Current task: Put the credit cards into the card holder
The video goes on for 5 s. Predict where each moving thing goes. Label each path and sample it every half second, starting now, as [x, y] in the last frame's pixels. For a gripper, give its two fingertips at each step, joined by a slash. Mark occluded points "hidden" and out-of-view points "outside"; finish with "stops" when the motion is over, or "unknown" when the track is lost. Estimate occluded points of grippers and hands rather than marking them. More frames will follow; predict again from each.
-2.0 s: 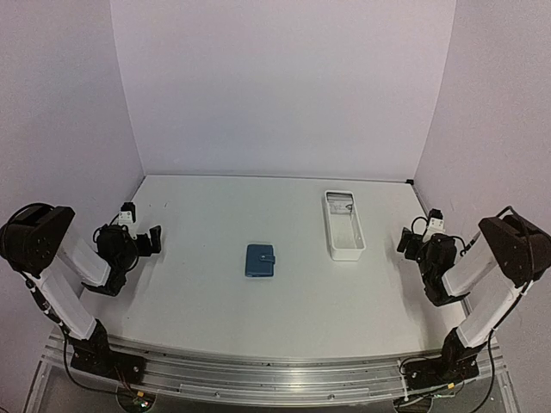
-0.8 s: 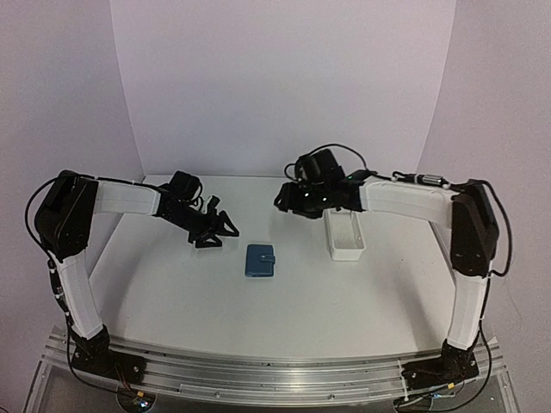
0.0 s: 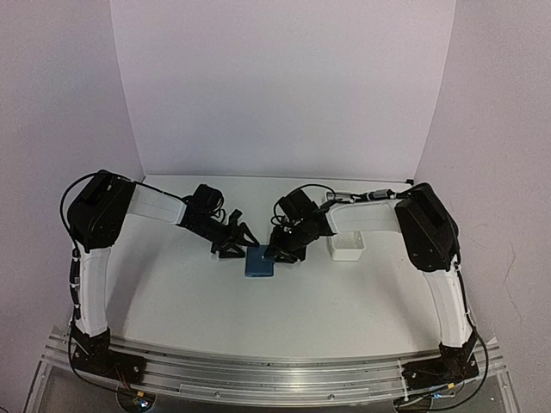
blue card holder: [260, 261] [258, 259] [257, 259] [256, 259] [256, 259] [256, 259] [254, 259] [251, 256] [247, 252] [244, 249] [235, 246]
robot's left gripper: [244, 256]/[258, 246] [250, 254]/[251, 254] [249, 252]/[249, 252] [248, 253]/[249, 252] [249, 253]/[249, 253] [247, 253]/[248, 253] [245, 253]/[246, 253] [245, 253]/[246, 253] [240, 253]/[250, 249] [220, 235]/[238, 229] [216, 229]/[232, 224]
robot's right gripper: [265, 255]/[275, 259] [262, 252]/[271, 257] [252, 256]/[267, 257] [254, 257]/[266, 256] [260, 254]/[260, 254] [282, 251]/[282, 251] [270, 251]/[284, 250] [271, 255]/[277, 255] [271, 255]/[271, 255] [256, 236]/[256, 236] [249, 235]/[249, 235]

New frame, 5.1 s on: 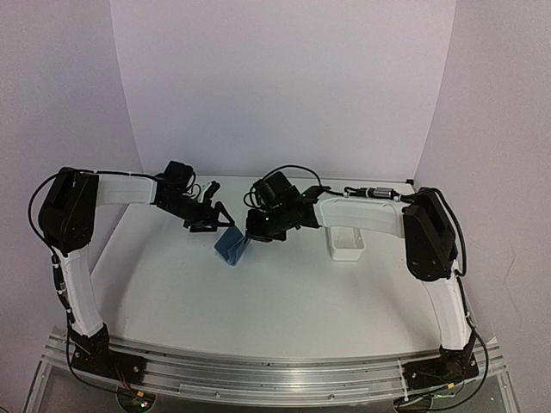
blue card holder: [232, 245] [244, 247] [247, 253] [251, 253] [254, 252] [254, 252] [251, 249] stops
robot's left gripper: [217, 229]/[233, 225] [228, 243]/[242, 249] [224, 238]/[238, 241] [224, 248]/[239, 247] [239, 248]/[241, 247] [242, 246]/[242, 246] [235, 244]/[236, 243] [236, 244]/[237, 244] [237, 245]/[237, 245] [236, 245]/[237, 245] [232, 246]/[233, 246]
robot's right gripper: [249, 235]/[249, 235] [245, 228]/[245, 228] [272, 251]/[272, 251] [281, 256]/[281, 256] [280, 256]/[280, 256] [277, 256]/[280, 257] [260, 224]/[284, 226] [234, 242]/[251, 242] [236, 250]/[249, 250] [242, 253]/[248, 253] [258, 255]/[262, 256]

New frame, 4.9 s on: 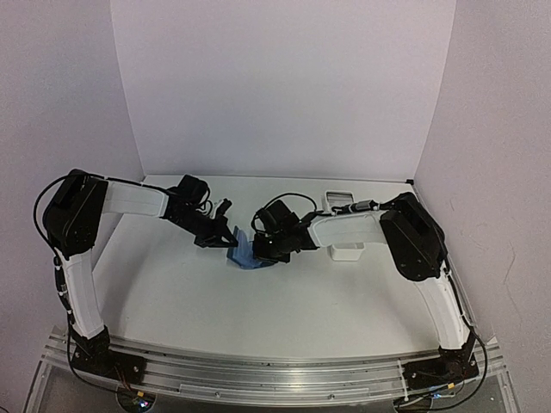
robot's left gripper: [236, 245]/[236, 245] [227, 250]/[228, 250] [225, 254]/[226, 254] [218, 258]/[223, 257] [203, 239]/[212, 240] [209, 211]/[226, 216] [216, 212]/[233, 215] stops
robot's right gripper: [258, 255]/[260, 256] [268, 251]/[278, 253] [246, 229]/[253, 231] [254, 253]/[259, 254] [247, 243]/[256, 243] [303, 154]/[329, 146] [332, 196]/[338, 168] [337, 211]/[336, 184] [337, 207]/[335, 180] [337, 212]/[335, 186] [337, 210]/[336, 194]

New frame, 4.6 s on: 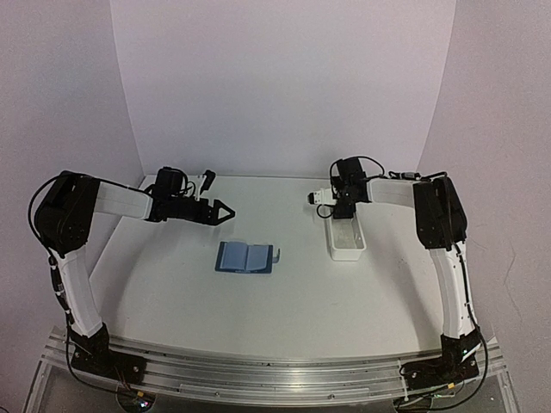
robot's right gripper: [337, 212]/[335, 187] [337, 209]/[336, 194] [337, 207]/[336, 198] [337, 209]/[337, 200] [337, 209]/[337, 200] [337, 209]/[337, 200] [338, 209]/[338, 201] [338, 209]/[338, 198] [336, 205]/[336, 196] [336, 202]/[337, 198] [337, 200]/[337, 197]

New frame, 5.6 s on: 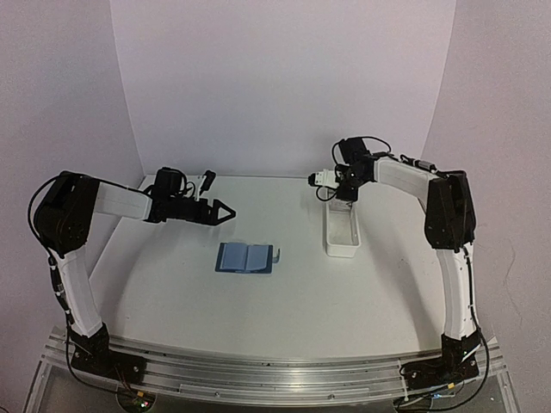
white credit card: [340, 201] [301, 172] [258, 205] [256, 246] [256, 249] [256, 245] [254, 246] [251, 244] [251, 243] [247, 247] [243, 254]
robot's left gripper: [217, 213]/[234, 214] [206, 226]/[226, 219] [195, 261]/[214, 249] [210, 262]/[225, 250] [206, 250]/[222, 250] [219, 247]/[216, 275] [222, 260]/[215, 282] [222, 262]/[216, 281] stops
robot's right gripper: [337, 191]/[337, 191] [297, 127]/[297, 127] [251, 210]/[251, 210] [260, 238]/[260, 238] [260, 242]/[260, 242] [260, 239]/[260, 239] [258, 240]/[258, 240] [255, 238]/[255, 238] [254, 236]/[254, 236] [252, 238]/[252, 238] [246, 250]/[246, 250]

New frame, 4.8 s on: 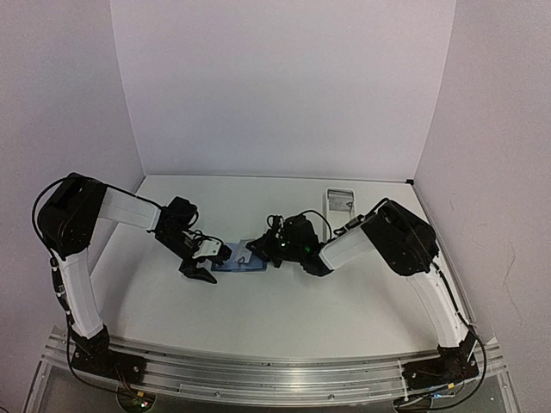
blue card holder: [240, 257] [240, 258] [241, 257] [242, 256] [246, 255] [249, 251] [253, 251] stops
robot's left gripper: [222, 265]/[215, 282] [222, 265]/[215, 282] [221, 265]/[214, 283] [207, 258]/[202, 273] [218, 255]/[214, 268] [226, 253]/[223, 265] [225, 251]/[220, 265] [225, 249]/[220, 263] [226, 244]/[222, 257] [229, 241]/[225, 253] [230, 240]/[226, 252]
robot's right gripper: [248, 246]/[248, 246] [245, 253]/[245, 253] [240, 252]/[241, 253] [231, 242]/[246, 250] [227, 237]/[250, 248] [227, 232]/[247, 248] [235, 239]/[262, 246] [244, 227]/[262, 230] [264, 236]/[265, 236] [262, 243]/[262, 243] [254, 245]/[254, 245]

